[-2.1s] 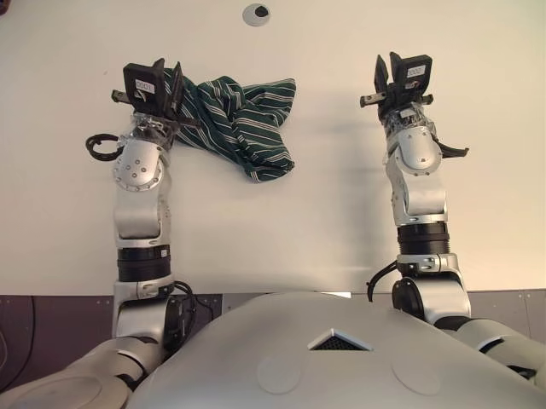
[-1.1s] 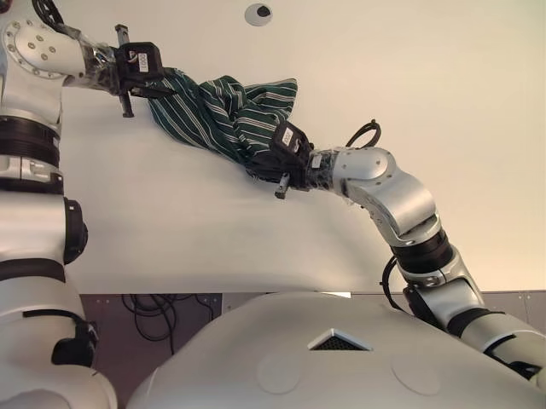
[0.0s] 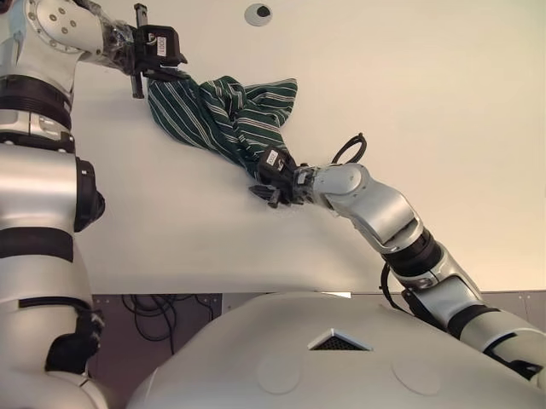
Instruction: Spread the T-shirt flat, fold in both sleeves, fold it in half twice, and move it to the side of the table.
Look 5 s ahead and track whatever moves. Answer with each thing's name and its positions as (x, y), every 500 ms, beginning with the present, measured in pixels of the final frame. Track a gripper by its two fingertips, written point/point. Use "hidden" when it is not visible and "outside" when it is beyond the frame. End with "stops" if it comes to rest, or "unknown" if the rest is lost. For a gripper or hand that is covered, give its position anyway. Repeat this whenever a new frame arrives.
green striped T-shirt: (229, 122) (229, 122) (229, 122) (228, 122) (228, 124) (227, 114) (224, 87) (241, 44) (266, 7) (295, 21) (304, 119)
left gripper: (187, 61)/(188, 78) (188, 63)/(189, 79) (189, 70)/(189, 75) (182, 71)/(183, 85) (181, 78)/(179, 94) (185, 72)/(183, 81) (185, 25)/(183, 31) outside outside (248, 13)/(247, 22) (242, 157)/(241, 165)
right gripper: (257, 174)/(249, 188) (261, 168)/(256, 181) (262, 172)/(259, 177) (259, 173)/(256, 178) (254, 175)/(251, 180) (261, 155)/(258, 160) (282, 103)/(279, 108) outside outside (394, 14)/(393, 21) (388, 140)/(387, 147)

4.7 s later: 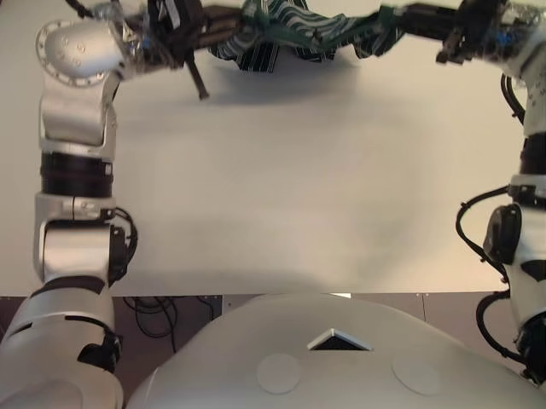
green striped T-shirt: (305, 31) (304, 177) (307, 181) (311, 186) (309, 184) (279, 170) (273, 167) (273, 167) (290, 163) (315, 157) (323, 154)
left gripper: (248, 13)/(247, 22) (238, 254)/(237, 261) (219, 185)/(221, 197) (200, 116)/(204, 133) (199, 111)/(200, 115) outside (229, 82)/(238, 100) (229, 155)/(233, 166) (198, 189)/(204, 200) (220, 163)/(228, 176) (275, 156)/(279, 167)
right gripper: (394, 14)/(393, 21) (383, 223)/(382, 231) (372, 172)/(369, 181) (361, 120)/(357, 132) (344, 113)/(337, 123) (333, 125)/(327, 138) (326, 108)/(320, 123) (315, 125)/(311, 134) (333, 131)/(331, 137) (377, 79)/(366, 84) (369, 75)/(357, 82)

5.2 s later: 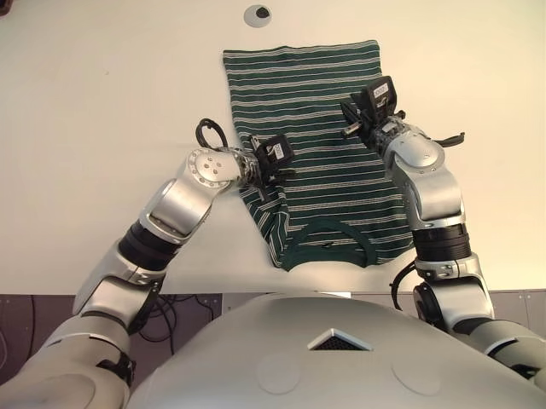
green striped T-shirt: (322, 153) (316, 162) (322, 162) (322, 162) (293, 166) stops
left gripper: (292, 163)/(295, 172) (217, 214)/(218, 219) (187, 136)/(200, 148) (243, 165)/(250, 176) (189, 165)/(197, 165) (152, 181)/(159, 180) (176, 170)/(181, 171) (178, 158)/(184, 157) (171, 171)/(176, 169) (166, 176)/(171, 174) (166, 170)/(171, 169)
right gripper: (352, 94)/(341, 103) (366, 119)/(361, 124) (381, 120)/(375, 124) (387, 59)/(374, 65) (391, 55)/(377, 59) (418, 93)/(405, 95) (414, 92)/(401, 94) (413, 86)/(400, 89) stops

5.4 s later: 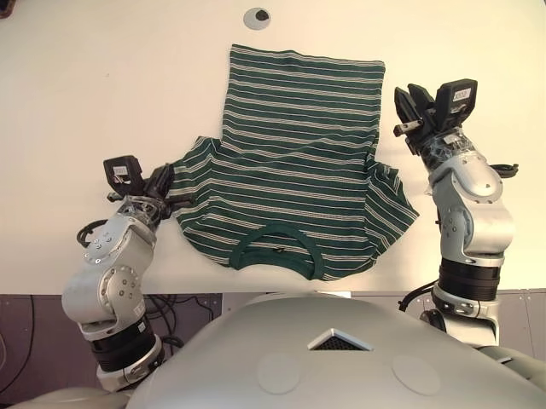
green striped T-shirt: (294, 167) (301, 166) (303, 166) (302, 165) (295, 158) (271, 142) (257, 133) (258, 133) (258, 131) (275, 126) (277, 126)
left gripper: (166, 165)/(171, 164) (233, 175)/(239, 177) (248, 185)/(254, 190) (241, 115)/(249, 124) (237, 91)/(243, 98) (199, 74)/(204, 78) (112, 21)/(122, 18) (111, 96)/(120, 92) (116, 103)/(125, 100) (117, 102)/(125, 98) (119, 100)/(128, 96)
right gripper: (409, 84)/(396, 87) (407, 71)/(395, 75) (403, 74)/(390, 77) (400, 75)/(387, 78) (391, 66)/(378, 71) (388, 88)/(378, 90) (389, 156)/(383, 158) (365, 148)/(360, 153) (377, 134)/(373, 138) (378, 115)/(374, 120) (349, 126)/(344, 132)

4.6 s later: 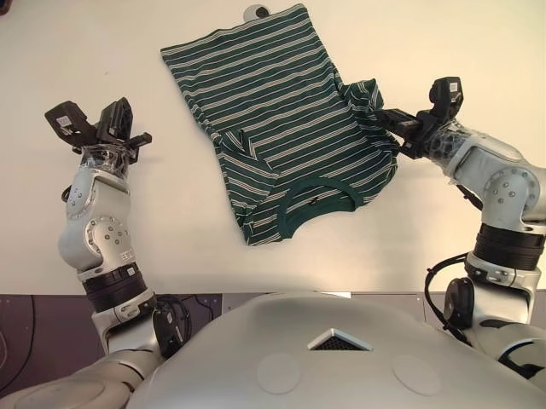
green striped T-shirt: (278, 124) (277, 126) (276, 126) (276, 127) (269, 130) (271, 130) (271, 130) (271, 130) (278, 149) (285, 142) (284, 126)
left gripper: (118, 101)/(125, 97) (119, 100)/(128, 96) (164, 123)/(173, 121) (194, 168)/(202, 168) (192, 186)/(199, 185) (217, 201)/(223, 201) (237, 212)/(241, 217) (239, 219)/(243, 224) (232, 233)/(236, 238) (234, 186)/(236, 191) (230, 133)/(231, 139)
right gripper: (379, 112)/(375, 117) (341, 129)/(337, 135) (379, 46)/(371, 50) (385, 130)/(379, 135) (364, 179)/(361, 187) (409, 158)/(403, 162) (379, 169)/(374, 174) (370, 169)/(366, 174) (382, 196)/(381, 202) (378, 138)/(376, 144) (366, 97)/(365, 103)

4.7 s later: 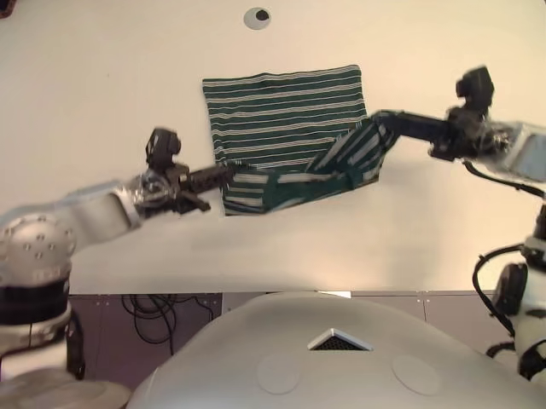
green striped T-shirt: (288, 140) (282, 117) (277, 95) (276, 84) (268, 77) (261, 70) (271, 92) (304, 135) (322, 152) stops
left gripper: (235, 167)/(236, 172) (226, 111)/(228, 116) (219, 60)/(221, 66) (217, 36)/(219, 42) (207, 20)/(208, 26) (177, 6)/(182, 9) (154, 3)/(160, 8) (191, 55)/(199, 62) (228, 101)/(237, 108) (241, 123)/(249, 130) (253, 145)/(261, 151)
right gripper: (376, 115)/(375, 121) (360, 85)/(358, 91) (347, 58)/(345, 64) (348, 42)/(346, 48) (336, 34)/(334, 41) (299, 66)/(295, 76) (301, 116)/(297, 126) (358, 106)/(354, 118) (394, 90)/(391, 103) (404, 103)/(403, 113) (414, 115)/(414, 124)

